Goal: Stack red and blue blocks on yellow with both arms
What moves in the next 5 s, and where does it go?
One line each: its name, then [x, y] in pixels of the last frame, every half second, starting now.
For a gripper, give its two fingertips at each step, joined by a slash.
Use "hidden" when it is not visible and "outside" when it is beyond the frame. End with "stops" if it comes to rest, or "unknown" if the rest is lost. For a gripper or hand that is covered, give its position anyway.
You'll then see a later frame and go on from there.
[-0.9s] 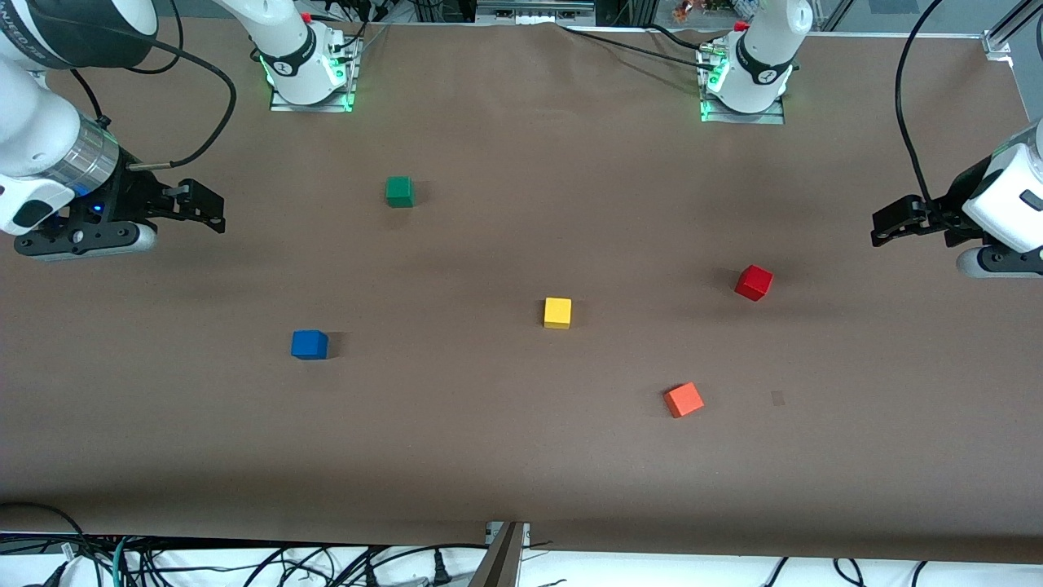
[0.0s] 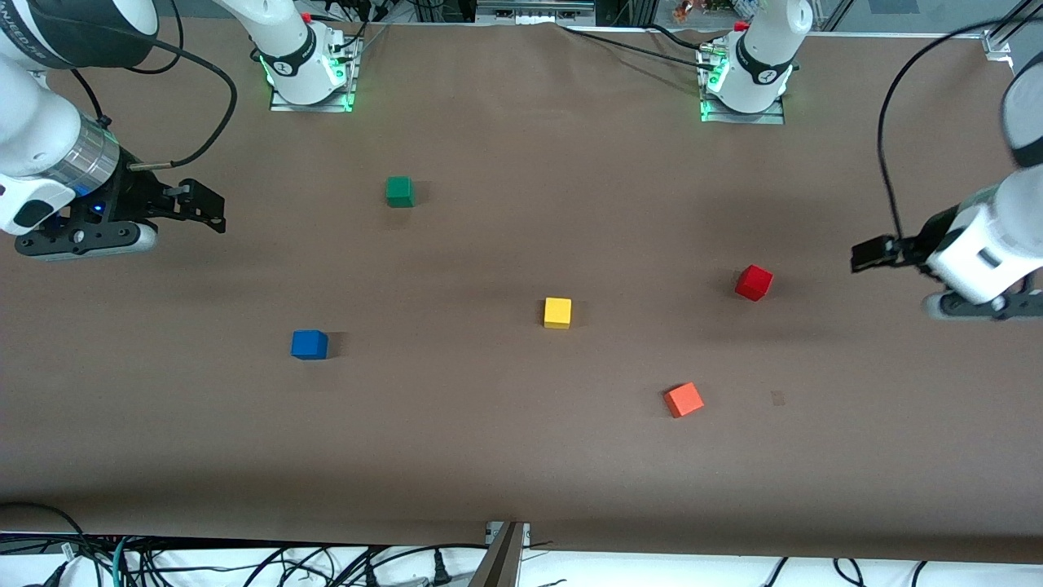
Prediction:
red block: [753, 282] [753, 282] [753, 282] [753, 282] [753, 282] [753, 282] hidden hidden hidden [564, 310] [564, 310]
robot's left gripper: [852, 268]/[915, 268] [774, 318]/[824, 328] [739, 297]/[780, 312] [734, 268]/[774, 285] [732, 269]/[770, 287] [746, 278]/[767, 291] [713, 306]/[739, 316] [608, 315]/[635, 317] [561, 315]/[587, 314] [543, 309]/[568, 309] [545, 310]/[571, 311]
robot's right gripper: [158, 234]/[220, 228] [157, 235]/[220, 228] [157, 235]/[220, 228] [157, 235]/[220, 228] [157, 235]/[220, 228] [157, 235]/[219, 229] [153, 244]/[216, 239] [191, 281]/[248, 275] [228, 327]/[279, 322] [264, 353]/[310, 348] [288, 352]/[321, 349]

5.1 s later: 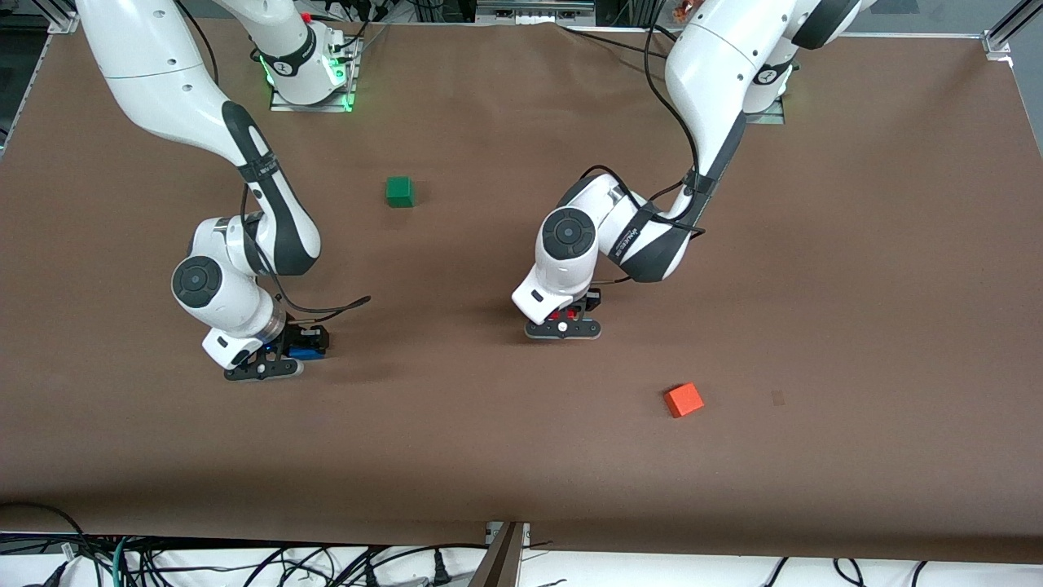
blue block: [310, 344] [324, 340] [339, 336] [404, 320] [505, 296] [537, 292] [549, 295] [561, 298] stops
robot's left gripper: [545, 310]/[571, 310] [543, 305]/[569, 306] [548, 316]/[590, 315] [615, 355]/[666, 345] [777, 392]/[831, 376] [945, 331]/[1015, 326] [958, 272]/[1031, 267] [945, 272]/[1015, 268] stops
robot's right gripper: [289, 353]/[320, 350] [289, 354]/[315, 350] [319, 345]/[347, 344] [375, 329]/[403, 332] [485, 295]/[513, 302] [546, 292]/[573, 297] [551, 301]/[578, 304] [549, 301]/[578, 304] [543, 301]/[582, 305] [503, 303]/[554, 312] [380, 287]/[437, 299]

